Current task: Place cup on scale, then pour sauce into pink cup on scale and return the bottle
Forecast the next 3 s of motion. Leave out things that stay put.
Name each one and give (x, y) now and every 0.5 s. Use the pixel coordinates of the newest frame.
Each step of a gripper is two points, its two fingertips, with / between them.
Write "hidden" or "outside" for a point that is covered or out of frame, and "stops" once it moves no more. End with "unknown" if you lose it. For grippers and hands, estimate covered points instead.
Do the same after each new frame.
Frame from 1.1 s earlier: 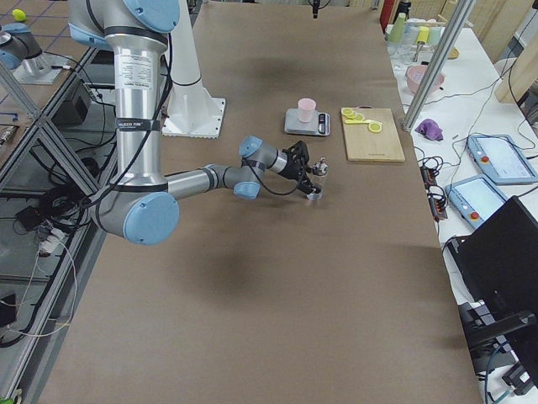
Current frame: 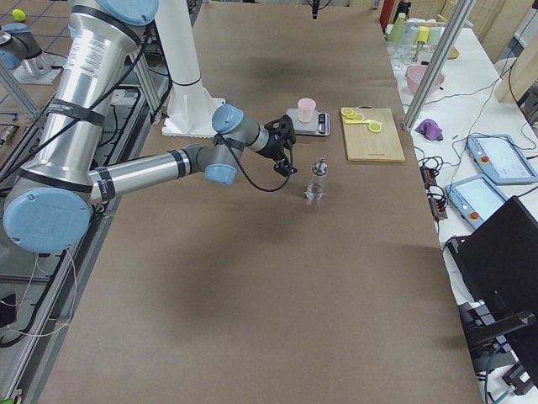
robot's left gripper: (315, 10)/(313, 21) (316, 10)/(313, 21) (316, 10)/(313, 21) (315, 9)/(313, 19) (313, 2)/(312, 10) outside outside
robot's right gripper: (292, 150)/(296, 172) (321, 171)/(328, 196) (338, 215)/(348, 242) (323, 241)/(333, 269) (317, 230)/(325, 257) (310, 232)/(317, 260) (303, 241)/(307, 271)

